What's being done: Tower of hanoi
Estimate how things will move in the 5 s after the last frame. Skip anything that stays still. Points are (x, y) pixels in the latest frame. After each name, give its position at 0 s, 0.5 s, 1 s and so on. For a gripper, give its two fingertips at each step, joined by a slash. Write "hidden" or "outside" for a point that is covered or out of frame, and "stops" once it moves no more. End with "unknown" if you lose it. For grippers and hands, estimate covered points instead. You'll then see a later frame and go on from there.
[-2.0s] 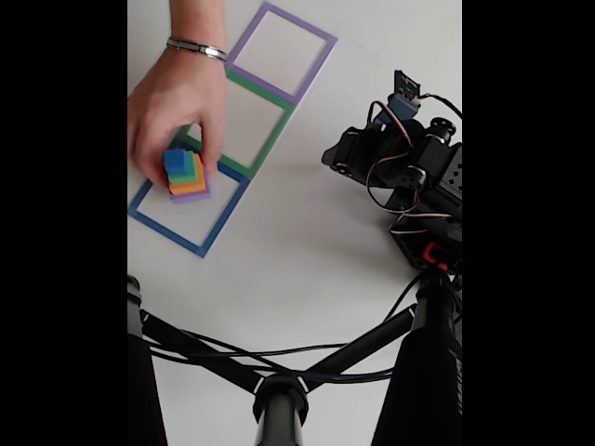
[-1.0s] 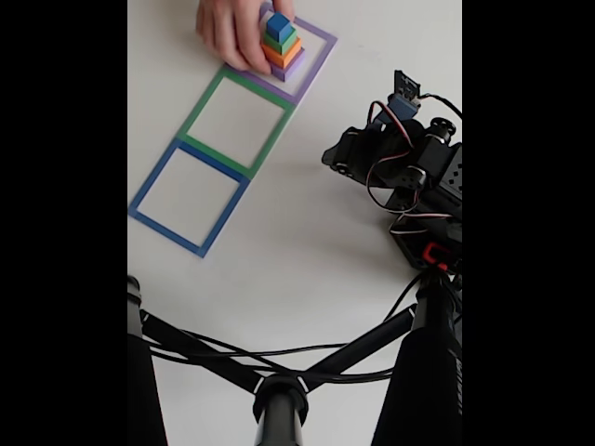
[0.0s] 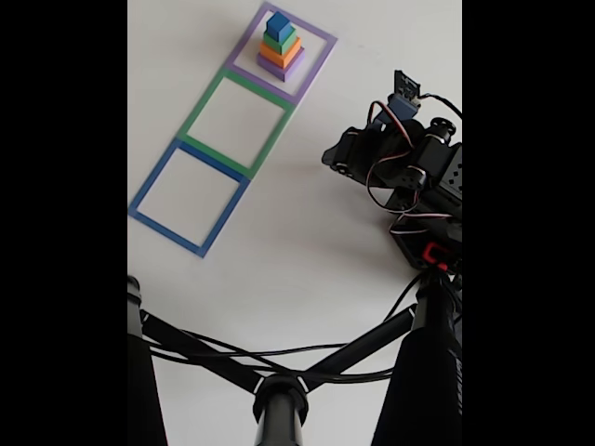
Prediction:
black robot gripper: (323, 161)/(326, 154) (322, 161)/(326, 155) (322, 162)/(326, 155) (322, 163)/(325, 156) (331, 165)/(334, 155) (252, 35)/(258, 31) (232, 1)/(242, 0) (267, 7)/(288, 2) (290, 29)/(315, 9) (283, 32)/(319, 8) (278, 39)/(317, 12)

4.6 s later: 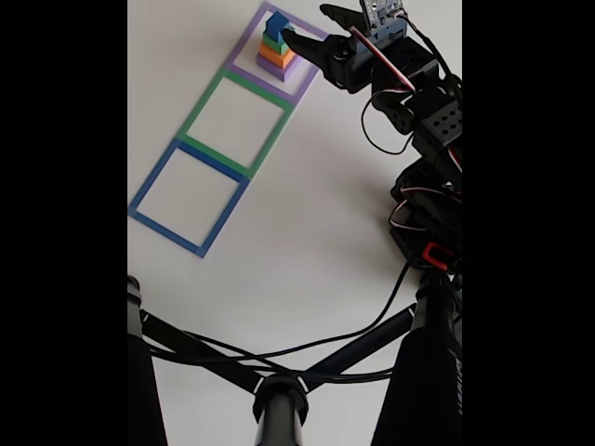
small blue cube: (279, 26) (279, 26) (279, 26) (279, 26) (279, 26) (279, 26) (279, 25) (278, 23) (272, 13) (289, 11) (293, 55)
black robot gripper: (282, 33)/(320, 7) (276, 40)/(316, 13) (267, 49)/(308, 20) (256, 49)/(295, 19) (254, 38)/(291, 11) (257, 37)/(290, 13) (263, 33)/(288, 16) (265, 30)/(284, 15) (260, 22)/(279, 7) (277, 26)/(297, 6) (282, 69)/(302, 43)

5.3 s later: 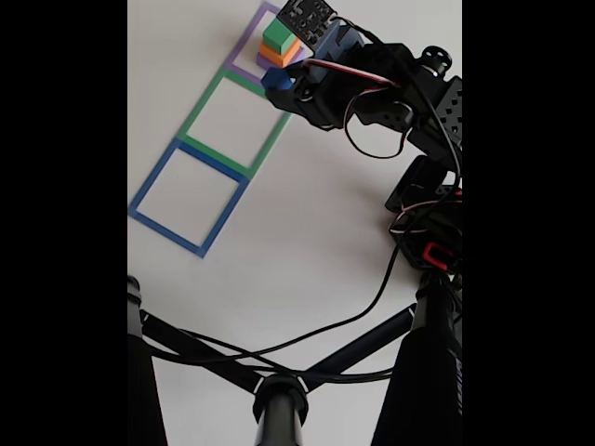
small blue cube: (276, 81) (265, 97) (254, 114) (249, 118) (246, 120) stops
black robot gripper: (266, 92)/(284, 70) (256, 107)/(272, 87) (246, 122)/(260, 103) (237, 124)/(252, 103) (229, 123)/(244, 98) (220, 121)/(237, 94) (264, 74)/(277, 55) (337, 36)/(348, 26) (353, 31)/(374, 17) (311, 26)/(348, 5) (286, 41)/(332, 13)

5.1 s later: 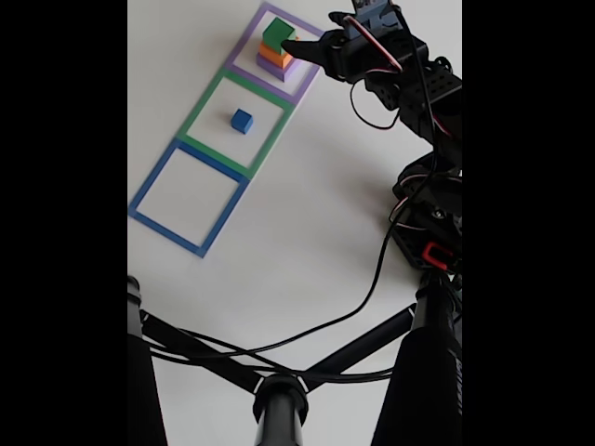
green block: (279, 36) (279, 36) (279, 36) (278, 37) (273, 37) (269, 32) (264, 26) (266, 40) (279, 83) (264, 123) (230, 160)
black robot gripper: (282, 45)/(329, 16) (267, 52)/(311, 21) (262, 57)/(305, 26) (250, 54)/(290, 24) (248, 52)/(282, 26) (247, 46)/(277, 19) (245, 40)/(273, 12) (250, 56)/(275, 23) (265, 105)/(287, 60) (252, 145)/(269, 99) (220, 178)/(230, 141)

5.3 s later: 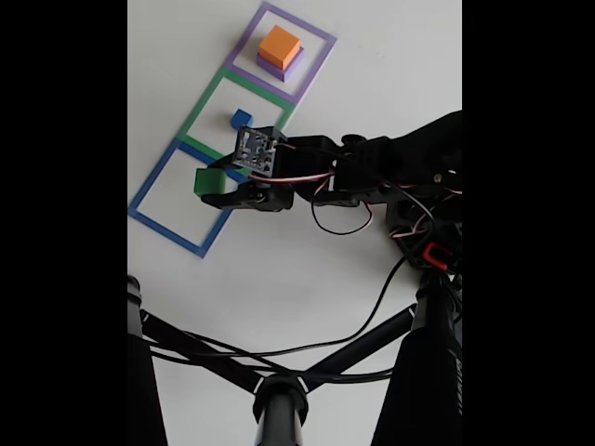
green block: (210, 182) (197, 182) (192, 187) stops
black robot gripper: (201, 198)/(207, 166) (188, 198)/(195, 167) (184, 201)/(189, 172) (183, 207)/(189, 175) (170, 206)/(177, 164) (205, 145)/(210, 124) (280, 92)/(287, 77) (279, 93)/(294, 70) (258, 106)/(283, 73) (244, 114)/(271, 79) (234, 123)/(260, 87)

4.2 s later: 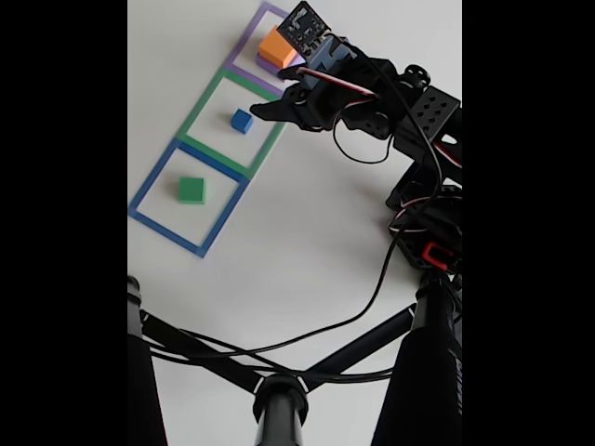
small blue cube: (242, 122) (242, 122) (242, 122) (242, 122) (242, 122) (242, 122) (233, 109) (240, 100) (260, 98) (261, 145) (216, 168)
black robot gripper: (250, 109)/(278, 74) (240, 118)/(267, 82) (230, 127)/(256, 90) (227, 133)/(250, 98) (226, 136)/(245, 106) (228, 132)/(242, 110) (222, 117)/(235, 97) (228, 112)/(241, 85) (247, 115)/(261, 81) (249, 164)/(256, 126) (205, 182)/(210, 154)

